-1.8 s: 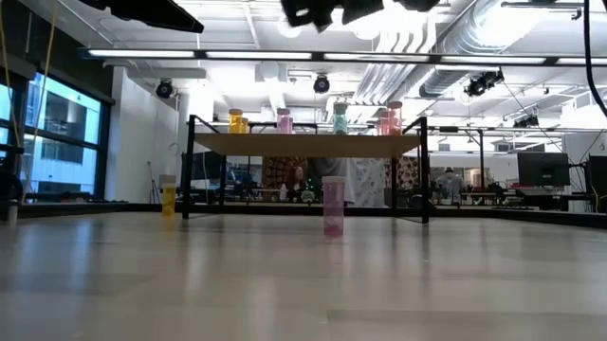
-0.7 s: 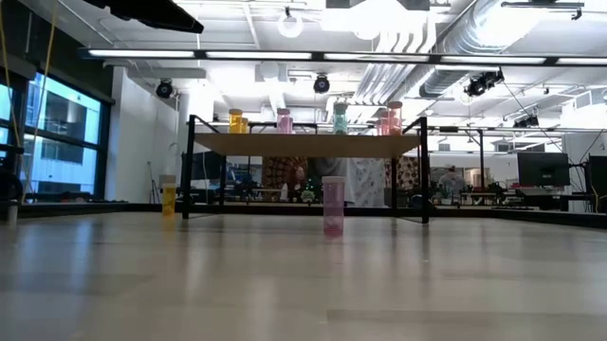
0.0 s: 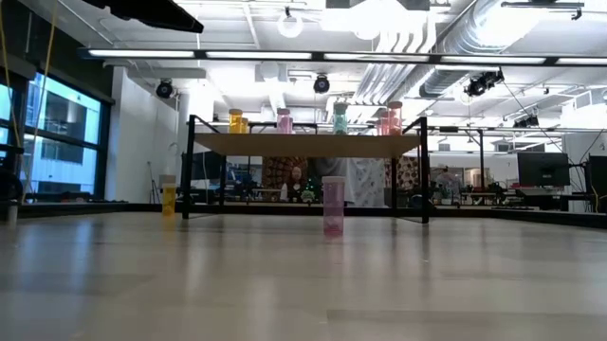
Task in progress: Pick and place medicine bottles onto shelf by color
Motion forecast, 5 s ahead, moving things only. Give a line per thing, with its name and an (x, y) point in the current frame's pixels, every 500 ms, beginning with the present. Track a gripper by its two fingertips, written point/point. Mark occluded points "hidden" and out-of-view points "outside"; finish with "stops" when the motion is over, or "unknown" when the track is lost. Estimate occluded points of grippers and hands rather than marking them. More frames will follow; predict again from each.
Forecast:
robot's right gripper: outside outside (339, 34)/(353, 38) (326, 67)/(340, 72) (335, 86)/(351, 89) (334, 97)/(350, 101) (333, 106)/(350, 109) (331, 113)/(348, 116) stops

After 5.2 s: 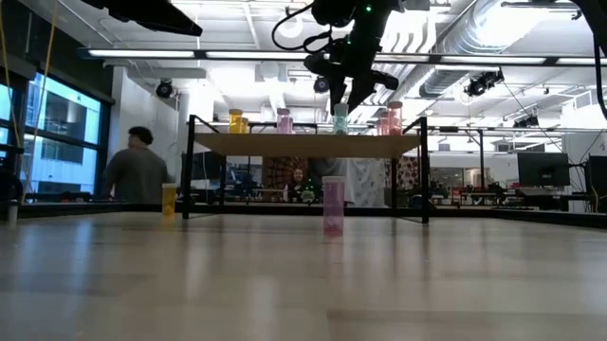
robot's right gripper: (334, 115)/(345, 117) (334, 115)/(344, 117) (332, 115)/(346, 117) (332, 113)/(347, 115) (333, 97)/(347, 99) (338, 78)/(352, 77) (380, 67)/(394, 62) (387, 51)/(401, 46) (404, 60)/(421, 62) (357, 55)/(372, 65) (339, 73)/(355, 82)

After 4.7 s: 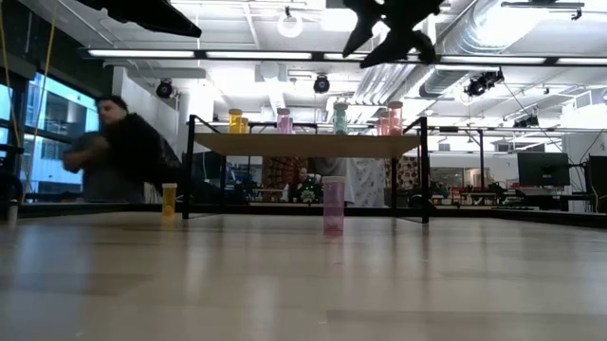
robot's right gripper: (345, 58)/(360, 67) (336, 72)/(353, 82) (333, 80)/(351, 88) (334, 94)/(352, 100) (332, 105)/(350, 110) (332, 108)/(348, 113) (334, 108)/(345, 112) (332, 105)/(344, 108) (332, 104)/(344, 108) (335, 102)/(347, 105) (337, 98)/(349, 101)

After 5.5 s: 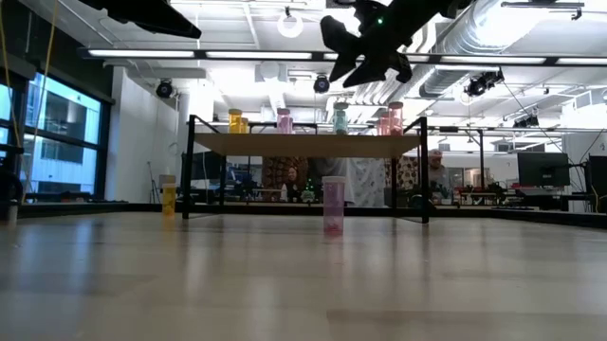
robot's right gripper: (331, 82)/(343, 87) (326, 55)/(342, 64) (331, 36)/(346, 45) (324, 34)/(339, 41) (334, 62)/(349, 69) (332, 75)/(347, 83) (334, 86)/(349, 92) (338, 89)/(353, 93) (333, 88)/(353, 96) (332, 100)/(353, 106) (333, 100)/(352, 106)

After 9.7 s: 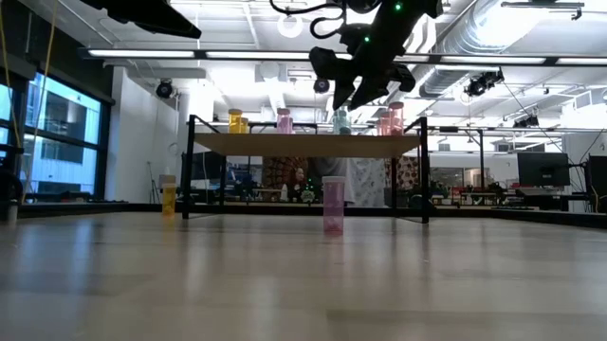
robot's left gripper: (203, 36)/(196, 33) (203, 36)/(196, 33) (203, 36)/(196, 33) (203, 36)/(196, 33) (203, 37)/(196, 33) (203, 37)/(196, 33) (197, 46)/(192, 40) (177, 57)/(171, 49) (159, 60)/(153, 55) (157, 42)/(159, 38) (146, 38)/(150, 39)
robot's right gripper: (336, 109)/(348, 111) (335, 109)/(348, 111) (333, 108)/(352, 110) (331, 104)/(349, 106) (329, 98)/(347, 100) (332, 68)/(348, 74) (340, 56)/(354, 65) (359, 57)/(372, 67) (385, 71)/(399, 80) stops

